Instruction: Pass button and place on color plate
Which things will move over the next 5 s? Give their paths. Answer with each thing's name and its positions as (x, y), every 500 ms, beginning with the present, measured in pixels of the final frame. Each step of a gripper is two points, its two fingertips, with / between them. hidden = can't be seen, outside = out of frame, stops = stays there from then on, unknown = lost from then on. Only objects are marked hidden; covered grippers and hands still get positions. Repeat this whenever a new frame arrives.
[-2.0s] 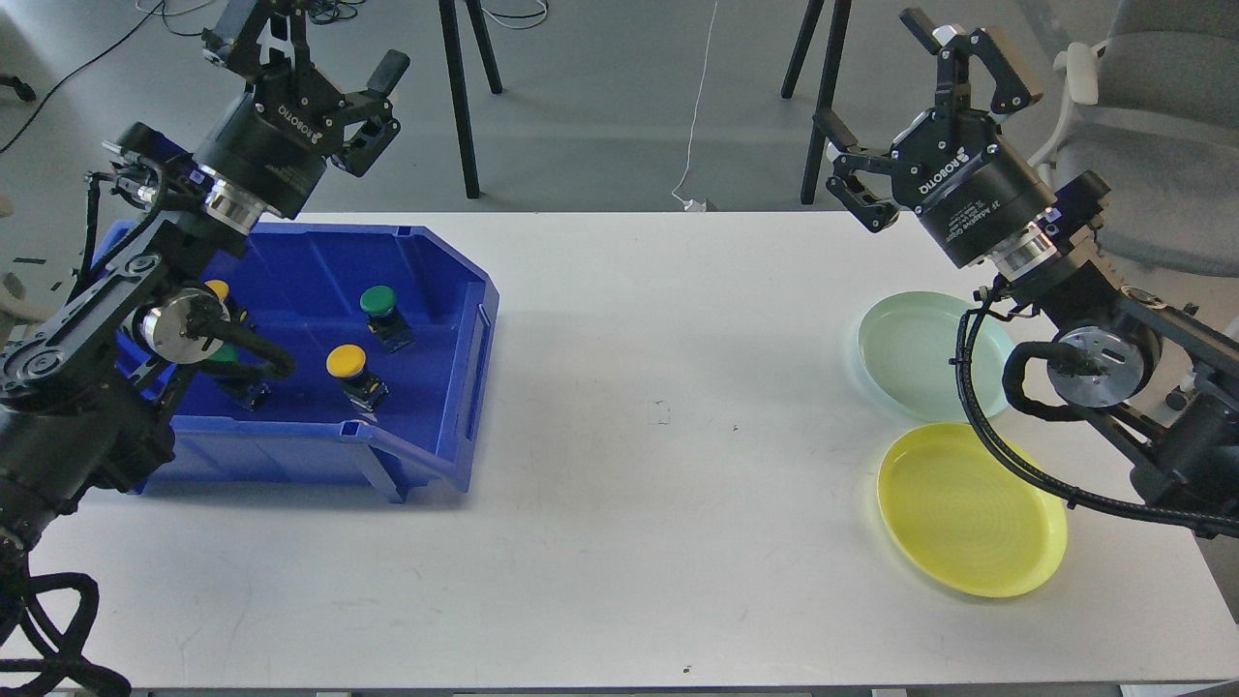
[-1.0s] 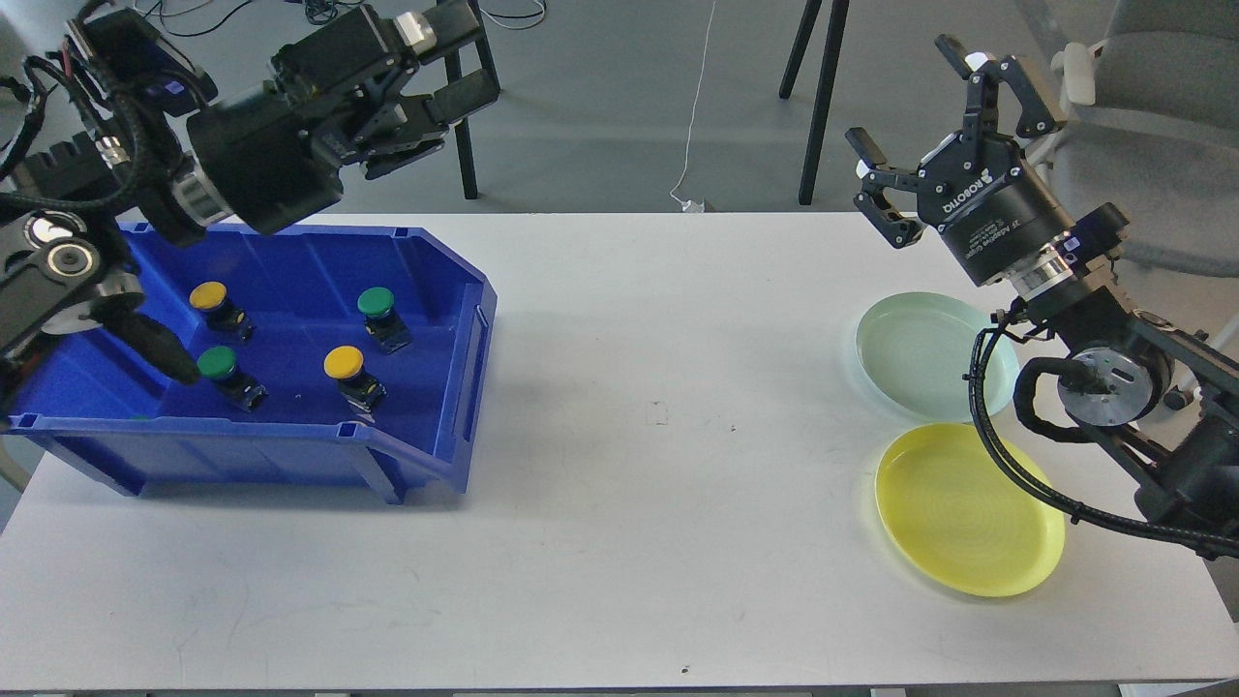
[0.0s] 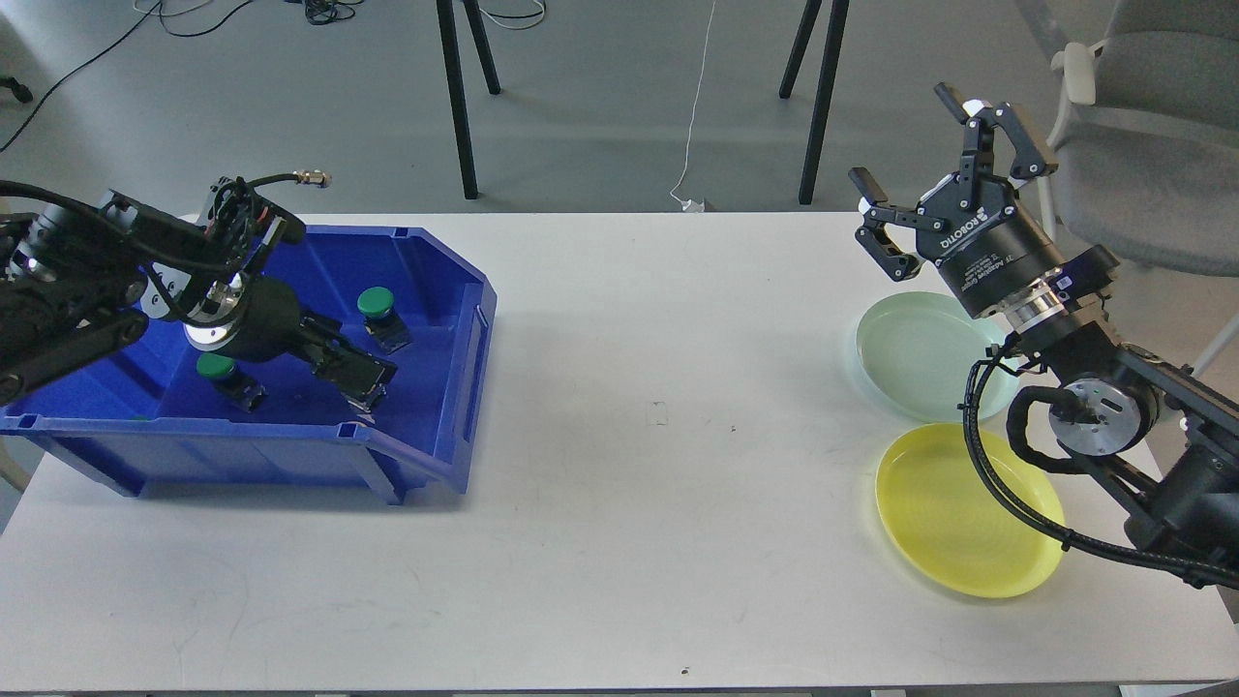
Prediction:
yellow push button: (356, 379) (356, 379) (356, 379) (361, 321) (446, 139) (646, 242) (659, 248) stops
robot's left gripper: (382, 372)/(327, 337) (374, 377)/(331, 352) (363, 366)/(353, 360) (345, 323)/(341, 321) (452, 91)/(449, 93) (618, 223)/(617, 229) (638, 232)/(637, 238) (632, 236)/(631, 242) (633, 236)/(632, 243) (632, 236)/(631, 243) (625, 213)/(622, 260)
robot's right gripper: (939, 88)/(859, 165) (948, 93)/(867, 169) (961, 105)/(879, 178) (961, 108)/(879, 181) (1031, 114)/(940, 179) (863, 205)/(813, 271) (742, 232)/(688, 297) (720, 212)/(657, 276) (689, 222)/(674, 237) (689, 226)/(682, 233) (689, 228)/(685, 232)

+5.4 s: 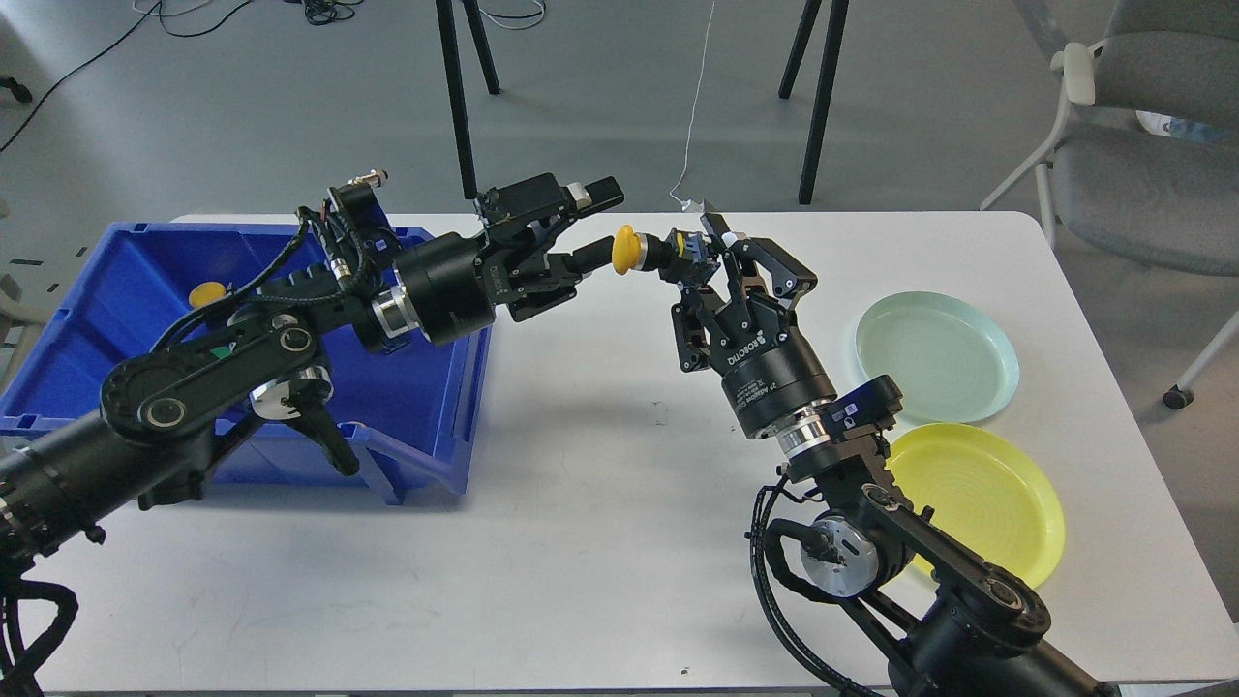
yellow push button: (666, 254) (833, 288) (996, 410) (1020, 476) (961, 521) (951, 532) stops
green push button: (232, 379) hidden hidden hidden (232, 379) (232, 379) (232, 379) (232, 379) (233, 379) (245, 361) (355, 193)
robot's left gripper: (614, 202)/(614, 259) (603, 196)/(605, 256) (602, 196)/(605, 256) (592, 185)/(593, 249) (412, 255)/(364, 257) (299, 312)/(236, 290) (247, 336)/(179, 320) (251, 361)/(184, 348) (244, 380)/(199, 373) (229, 371)/(226, 371) (281, 181)/(278, 182)
robot's right gripper: (693, 228)/(690, 231) (847, 244)/(845, 246) (1052, 385)/(1052, 386) (1060, 444)/(1038, 470) (1067, 434)/(1028, 476) (1066, 432)/(1025, 475) (1095, 399)/(1034, 453) (1142, 107)/(1019, 170) (1098, 126)/(979, 186) (1094, 145)/(978, 203) (1091, 143)/(975, 202)

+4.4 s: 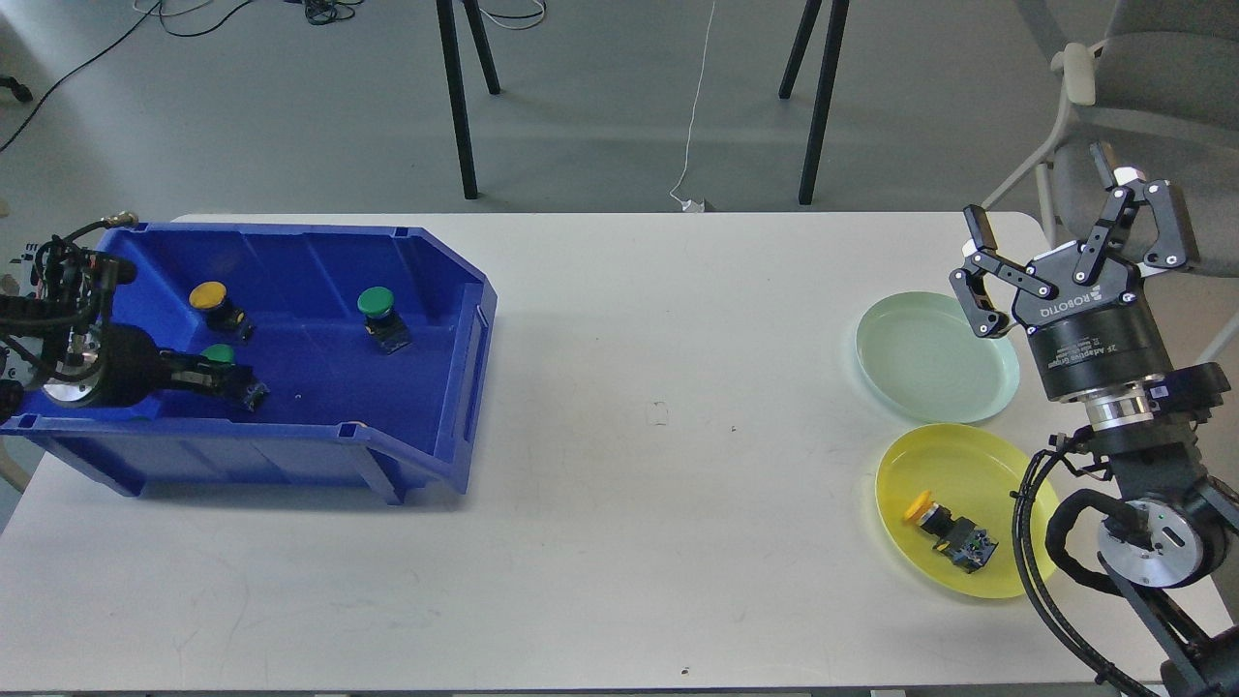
green push button: (234, 378) (344, 210) (488, 173) (596, 240) (606, 246) (604, 244) (598, 240) (732, 236) (937, 283) (999, 329) (991, 335)
robot's left gripper: (228, 376)/(224, 375) (268, 205)/(265, 206) (514, 181)/(514, 185) (601, 253)/(602, 257) (599, 252)/(600, 256) (599, 249)/(599, 254) (581, 225)/(587, 287) (560, 212)/(572, 283) stops
robot's right gripper: (1094, 144)/(978, 202) (1093, 143)/(977, 202) (902, 165)/(836, 233) (712, 186)/(666, 255) (646, 207)/(605, 275) (599, 222)/(593, 234) (598, 232)/(598, 232) (697, 222)/(696, 223) (1004, 275)/(1004, 276) (997, 316)/(997, 338) (993, 308)/(993, 346)

